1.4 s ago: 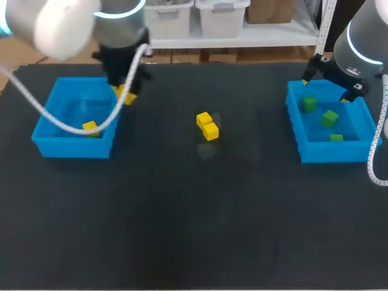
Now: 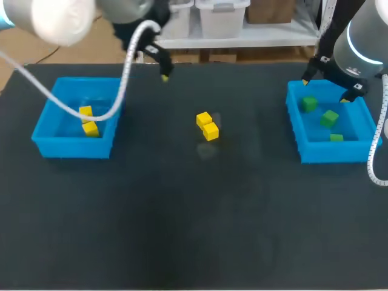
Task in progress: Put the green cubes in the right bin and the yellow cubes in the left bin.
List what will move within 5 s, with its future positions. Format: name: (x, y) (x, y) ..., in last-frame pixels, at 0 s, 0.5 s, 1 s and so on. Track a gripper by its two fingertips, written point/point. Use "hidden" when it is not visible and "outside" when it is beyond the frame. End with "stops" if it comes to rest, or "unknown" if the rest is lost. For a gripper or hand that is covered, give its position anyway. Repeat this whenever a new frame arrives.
yellow cube: (204, 121) (204, 121) (204, 121) (204, 121) (205, 119) (206, 118) (196, 103) (151, 77) (97, 86) (67, 122) (64, 127)
robot's left gripper: (138, 59)/(166, 77) (183, 81)/(197, 106) (206, 90)/(204, 116) (210, 105)/(193, 125) (215, 108)/(199, 128) (209, 115)/(198, 127) (201, 100)/(197, 109) (145, 65)/(145, 76) (74, 83)/(79, 93) (91, 63)/(105, 92) (179, 68)/(183, 99)

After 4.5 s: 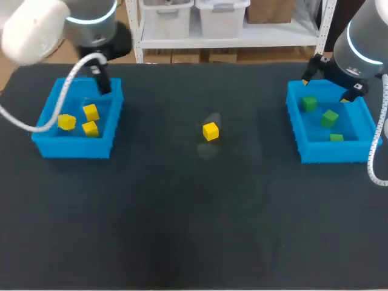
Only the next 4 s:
yellow cube: (210, 132) (210, 132) (210, 132) (210, 132) (210, 132) (210, 132) (166, 109) (121, 85) (94, 71)
robot's left gripper: (91, 63)/(105, 92) (179, 68)/(183, 99) (216, 84)/(218, 113) (225, 105)/(227, 131) (208, 117)/(213, 141) (204, 125)/(209, 140) (198, 106)/(202, 113) (130, 54)/(138, 61) (77, 90)/(86, 96)

